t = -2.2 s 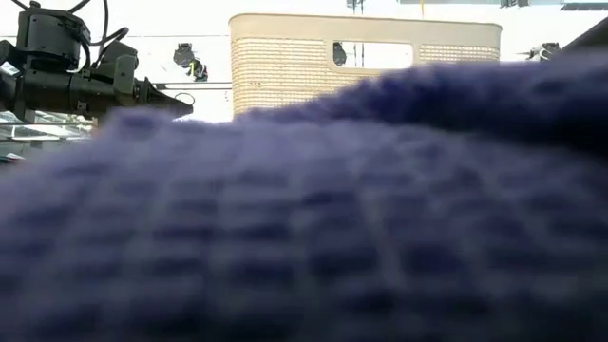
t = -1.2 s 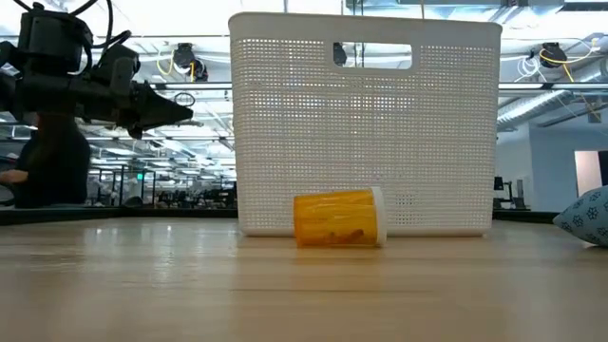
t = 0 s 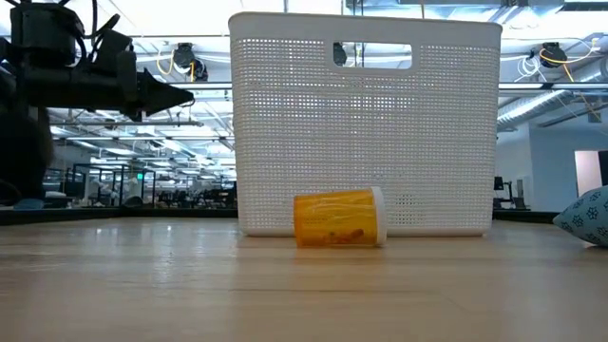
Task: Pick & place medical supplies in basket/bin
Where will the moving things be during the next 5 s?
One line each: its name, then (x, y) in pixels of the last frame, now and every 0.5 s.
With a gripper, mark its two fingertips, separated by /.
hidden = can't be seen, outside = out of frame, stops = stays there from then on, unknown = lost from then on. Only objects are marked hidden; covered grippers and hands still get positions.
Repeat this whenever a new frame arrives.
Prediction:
purple waffle-weave cloth: hidden (373, 2) (363, 46) hidden hidden hidden hidden hidden hidden hidden hidden
robot's left gripper: (195, 96)/(195, 95) (194, 93)/(194, 93) (194, 93)/(194, 93) (194, 96)/(194, 96) (194, 97)/(194, 97) (194, 98)/(194, 98) (194, 98)/(194, 98) (194, 102)/(194, 102) (194, 103)/(194, 102) (194, 103)/(194, 103) (194, 109)/(194, 108)
robot's right gripper: outside (374, 1)/(373, 4) (333, 80)/(333, 82) (328, 152)/(326, 152) (343, 189)/(340, 190) (338, 179)/(332, 180) (341, 146)/(334, 147) (394, 13)/(393, 13) outside (470, 30)/(470, 30) (479, 36)/(479, 36)

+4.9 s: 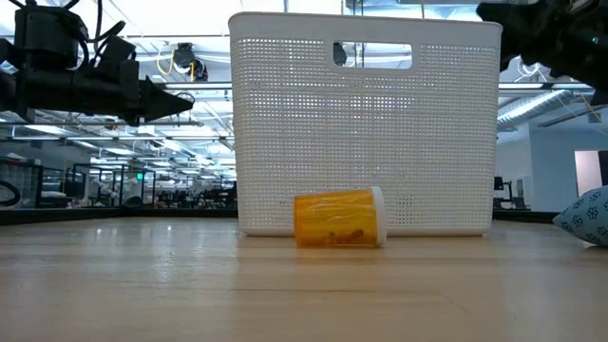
orange pill bottle with white cap: (339, 219) (339, 219) (339, 219) (339, 219) (339, 219) (339, 219) (345, 218) (353, 218) hidden hidden hidden
robot's left gripper: (194, 105)/(194, 104) (206, 79)/(206, 79) (203, 6)/(203, 5) (299, 27)/(299, 27) (363, 102)/(365, 105) (352, 133)/(355, 141) (350, 167)/(350, 181) (350, 201)/(349, 227) (353, 214)/(352, 226) (336, 74)/(323, 68) outside

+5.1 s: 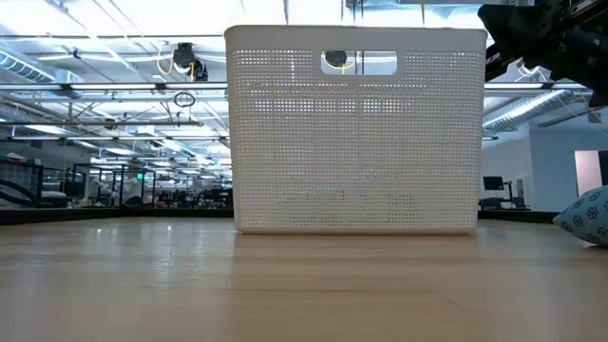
orange pill bottle with white cap: hidden (178, 30) (197, 29) (283, 14) hidden hidden hidden hidden hidden hidden hidden
robot's left gripper: outside (176, 28)/(175, 26) (194, 41)/(200, 37) (276, 18)/(281, 13) (376, 83)/(378, 77) (387, 151)/(390, 145) (384, 167)/(381, 163) (384, 172)/(381, 168) (391, 166)/(386, 162) (367, 56)/(359, 51) outside

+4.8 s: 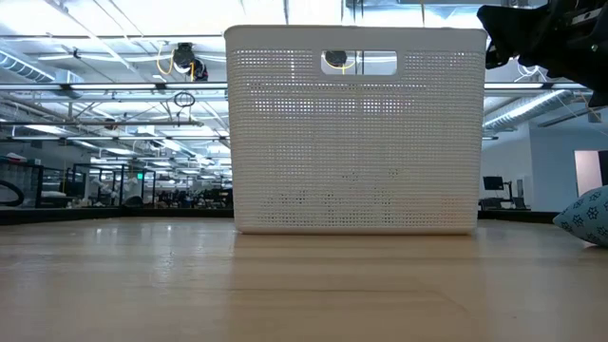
robot's left gripper: outside outside (178, 14)/(178, 14) (154, 40)/(153, 40) (156, 66)/(156, 66) (156, 72)/(156, 72) stops
robot's right gripper: (480, 41)/(480, 42) (480, 42)/(479, 43) (475, 47)/(474, 48) (472, 56)/(472, 56) (469, 71)/(469, 71) (467, 73)/(467, 73) (467, 74)/(467, 74) (468, 71)/(468, 71) (479, 63)/(479, 63) stops

